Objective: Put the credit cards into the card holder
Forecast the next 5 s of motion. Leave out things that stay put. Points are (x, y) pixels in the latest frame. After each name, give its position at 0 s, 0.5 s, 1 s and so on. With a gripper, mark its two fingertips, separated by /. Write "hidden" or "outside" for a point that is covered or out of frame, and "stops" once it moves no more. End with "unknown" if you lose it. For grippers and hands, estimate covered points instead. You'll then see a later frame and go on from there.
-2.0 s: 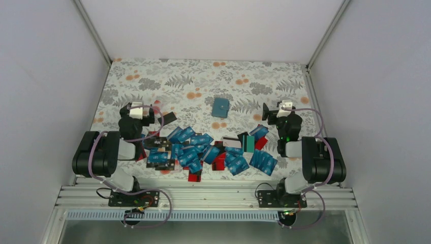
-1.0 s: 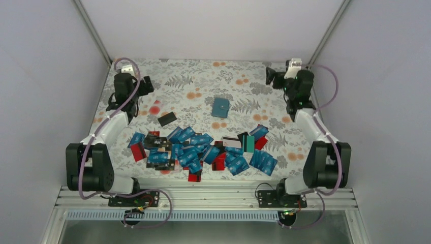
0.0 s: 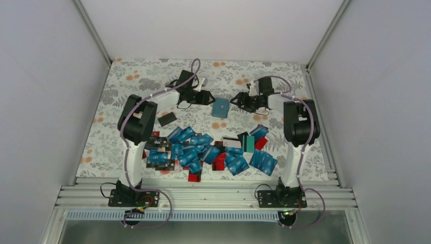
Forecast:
teal card holder: (220, 108) (220, 108) (220, 110) (218, 107) (214, 97) (213, 96) (214, 94) (213, 88) (211, 91) (208, 93) (204, 88)
robot's left gripper: (206, 100)/(215, 100) (214, 104)/(219, 105) (216, 106)/(217, 106) (214, 99)/(215, 99) (208, 90)/(209, 90) (208, 90)/(208, 90) (206, 89)/(209, 90) (194, 91)/(201, 96) (199, 85)/(203, 90) (200, 90)/(203, 94) (203, 93)/(204, 94)
robot's right gripper: (230, 102)/(238, 106) (227, 105)/(232, 108) (227, 108)/(230, 109) (224, 101)/(231, 106) (221, 93)/(225, 95) (216, 93)/(217, 93) (212, 90)/(213, 90) (212, 84)/(211, 83) (210, 89)/(209, 88) (207, 91)/(206, 90) (204, 89)/(204, 87)

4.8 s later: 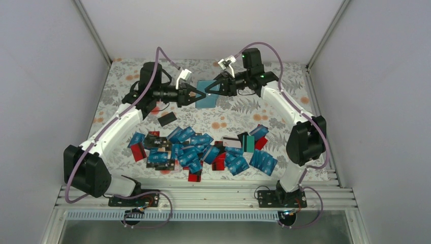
teal card holder: (207, 94) (197, 77) (191, 71) (189, 74) (191, 75) (189, 77) (189, 79) (191, 77) (195, 78) (197, 79) (199, 80)
robot's left gripper: (204, 95)/(205, 95) (198, 80)/(199, 81) (183, 67)/(185, 68) (187, 74)/(188, 75) (189, 76)/(191, 77) (188, 78)/(189, 78) (187, 79)/(188, 80) (188, 78)/(190, 79) (192, 78)/(193, 79) (195, 80)/(197, 81) (197, 81)/(198, 82)
robot's right gripper: (205, 91)/(205, 90) (207, 72)/(218, 61) (207, 57)/(220, 54) (187, 74)/(201, 71) (189, 73)/(203, 74) (191, 75)/(201, 76) (192, 77)/(198, 77) (223, 113)/(230, 114) (217, 93)/(228, 90) (204, 86)/(214, 82) (208, 83)/(213, 82)

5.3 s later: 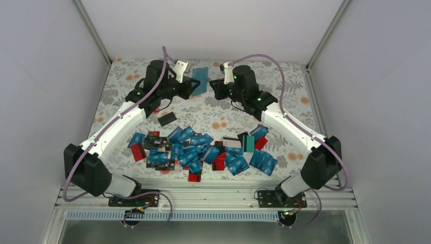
teal card holder: (199, 81) (207, 97) (213, 113) (215, 117) (216, 117) (216, 117) (217, 117) (217, 117) (215, 117) (212, 116) (209, 116)
robot's left gripper: (198, 82)/(199, 83) (205, 98)/(206, 98) (205, 117)/(211, 117) (188, 106)/(206, 107) (187, 96)/(204, 97) (207, 113)/(221, 117) (204, 115)/(218, 118) (205, 116)/(219, 120) (198, 116)/(212, 119) (193, 115)/(206, 117) (195, 116)/(201, 117)
robot's right gripper: (210, 83)/(212, 82) (217, 100)/(218, 99) (223, 117)/(224, 117) (224, 115)/(225, 115) (223, 115)/(224, 115) (223, 114)/(224, 114) (225, 114)/(226, 114) (225, 114)/(226, 114) (227, 114)/(228, 114) (228, 116)/(229, 116) (230, 113)/(231, 113)

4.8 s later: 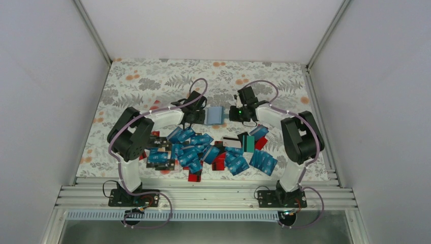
robot's left gripper: (194, 116)/(202, 117) (196, 116)/(201, 116) (197, 115)/(202, 115) (196, 116)/(201, 116) (179, 115)/(192, 115) (200, 104)/(213, 105) (193, 115)/(203, 116) (194, 117)/(202, 118) (191, 125)/(198, 125) (187, 119)/(196, 120) (189, 123)/(200, 124)
robot's right gripper: (230, 116)/(231, 116) (229, 107)/(234, 107) (215, 109)/(218, 109) (218, 116)/(220, 116) (217, 116)/(220, 116) (217, 116)/(219, 116) (216, 115)/(219, 116) (205, 112)/(208, 112) (201, 115)/(206, 115) (198, 114)/(209, 113) (200, 111)/(214, 109)

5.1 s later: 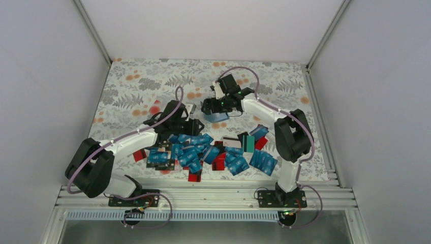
white card with black stripe: (232, 142) (232, 142) (232, 142) (231, 143) (228, 144) (229, 145) (229, 147) (230, 147) (227, 125) (224, 98) (225, 84)
robot's left gripper: (194, 125)/(204, 127) (213, 133)/(221, 135) (222, 137)/(228, 138) (222, 139)/(228, 140) (224, 140)/(229, 140) (226, 141)/(229, 141) (227, 142)/(229, 142) (230, 142)/(230, 142) (228, 121)/(229, 121) (219, 88)/(219, 88) (220, 80)/(221, 80)
robot's right gripper: (202, 110)/(217, 108) (228, 124)/(241, 125) (234, 141)/(241, 142) (234, 143)/(239, 144) (234, 143)/(238, 143) (233, 142)/(237, 143) (233, 142)/(237, 142) (236, 143)/(240, 144) (234, 123)/(245, 125) (231, 101)/(237, 103) (230, 90)/(231, 90)

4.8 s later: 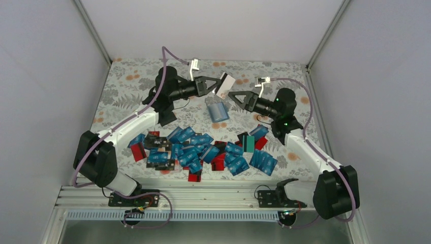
white card with black stripe: (224, 85) (226, 83) (225, 84) (224, 89) (220, 95) (215, 101) (215, 102) (212, 99) (195, 106) (191, 111) (191, 111)
robot's left gripper: (220, 81)/(220, 81) (221, 79)/(221, 79) (221, 80)/(221, 80) (213, 84)/(218, 86) (204, 90)/(211, 96) (207, 97)/(210, 102) (208, 100)/(209, 102) (206, 98)/(207, 99) (195, 105)/(195, 105) (189, 109)/(189, 110) (188, 110)/(189, 110)
robot's right gripper: (229, 93)/(232, 94) (228, 88)/(229, 89) (227, 86)/(227, 86) (226, 89)/(226, 89) (223, 96)/(223, 96) (218, 103)/(218, 102) (217, 104)/(217, 103) (216, 102)/(217, 96) (213, 101)/(221, 101) (212, 109)/(222, 110) (212, 110)/(221, 112)

